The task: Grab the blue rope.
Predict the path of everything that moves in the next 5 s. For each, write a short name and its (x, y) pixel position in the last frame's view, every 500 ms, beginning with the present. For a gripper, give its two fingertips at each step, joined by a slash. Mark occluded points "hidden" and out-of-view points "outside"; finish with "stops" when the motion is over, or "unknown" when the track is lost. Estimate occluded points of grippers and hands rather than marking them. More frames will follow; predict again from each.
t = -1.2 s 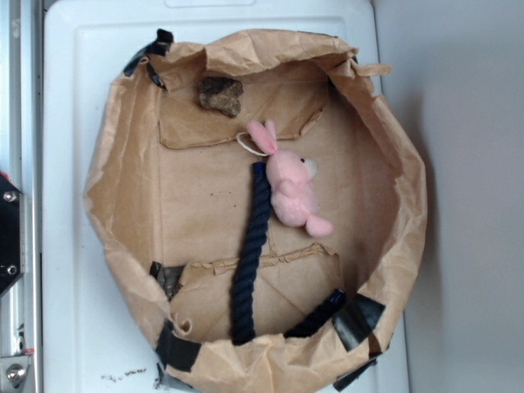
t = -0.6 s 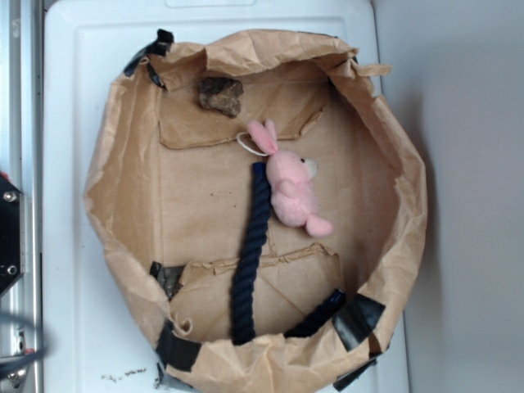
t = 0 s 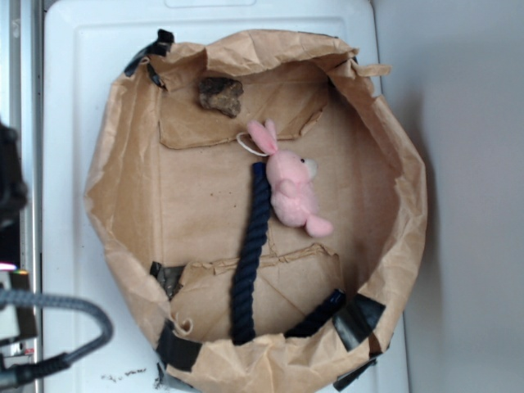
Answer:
black robot gripper: outside outside (184, 168)/(278, 143) (196, 182)/(285, 139) (206, 195)/(288, 136) (203, 195)/(282, 144) (217, 209)/(278, 168) (267, 193)/(316, 148) (273, 206)/(322, 163) (286, 234)/(332, 191) (268, 241)/(316, 198)

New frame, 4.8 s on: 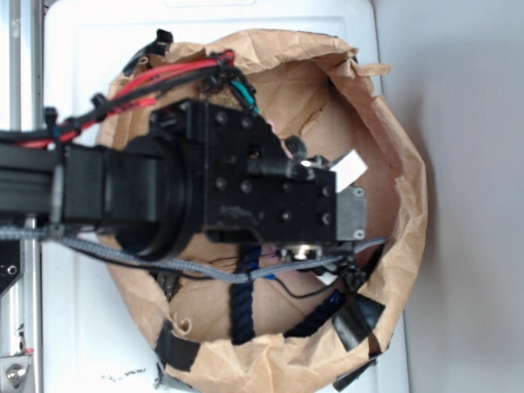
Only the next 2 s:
black robot gripper: (285, 239)/(331, 198) (242, 243)/(294, 198) (231, 247)/(285, 206) (227, 239)/(274, 218) (234, 238)/(264, 221)

